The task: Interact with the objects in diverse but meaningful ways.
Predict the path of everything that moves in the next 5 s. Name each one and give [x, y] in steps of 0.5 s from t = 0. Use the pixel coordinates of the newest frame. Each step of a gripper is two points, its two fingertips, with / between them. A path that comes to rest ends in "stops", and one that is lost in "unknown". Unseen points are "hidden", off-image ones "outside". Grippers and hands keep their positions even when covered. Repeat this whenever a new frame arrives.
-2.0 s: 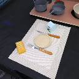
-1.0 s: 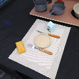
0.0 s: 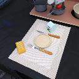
red tomato: [59, 6] [57, 8] stops
gripper: [56, 6]/[60, 4] [58, 1]/outside outside outside outside outside [46, 5]/[61, 5] [37, 14]/[52, 15] [25, 24]/[41, 26] [17, 35]/[32, 37] [13, 42]/[27, 41]

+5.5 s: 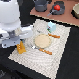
yellow bread loaf: [21, 47] [21, 47] [21, 47] [21, 47] [21, 47] [22, 47] [21, 46] [20, 45] [19, 44] [26, 39] [38, 31]
gripper: [10, 45]/[23, 41] [11, 45]/[24, 42] [12, 47]/[25, 43] [14, 49]/[26, 45] [15, 50]/[26, 46] [19, 49]/[26, 47] [18, 49]/[25, 47] [11, 51]/[19, 48] [11, 49]/[19, 47] [23, 41]/[31, 38] [34, 34]/[41, 30]

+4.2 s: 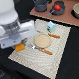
yellow bread loaf: [19, 44] [31, 35] [41, 31] [47, 31] [48, 34] [46, 37] [45, 39] stops
gripper: [15, 46]/[23, 44] [27, 38]/[35, 34] [38, 32]/[45, 29] [45, 33]/[51, 29] [46, 35]/[52, 32] [43, 38]/[49, 35] [43, 39]/[49, 36] [42, 39]/[52, 34] [47, 35]/[57, 30] [53, 23]/[64, 17] [56, 19]/[64, 12]

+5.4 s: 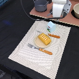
light blue milk carton: [51, 27] [51, 27] [51, 27] [51, 27] [50, 26] [53, 25] [56, 22] [56, 20] [51, 24] [44, 32] hidden
gripper: [58, 18]/[61, 11] [59, 19]/[55, 12] [57, 23]/[52, 16] [56, 27]/[51, 20] [54, 29]/[49, 24] [55, 28]/[51, 24] [61, 24]/[56, 20] [61, 21]/[56, 17] [56, 26]/[52, 21] [48, 36]/[45, 29] [39, 48]/[37, 41]

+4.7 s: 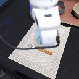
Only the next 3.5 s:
light blue milk carton: [41, 36] hidden hidden hidden hidden hidden hidden [34, 55]
gripper: [44, 41]/[41, 33] [37, 52]/[36, 44] [35, 57]/[35, 50] [35, 59]/[34, 52] [36, 61]/[35, 50] [39, 61]/[37, 48] [43, 51]/[41, 37] [50, 33]/[45, 20]

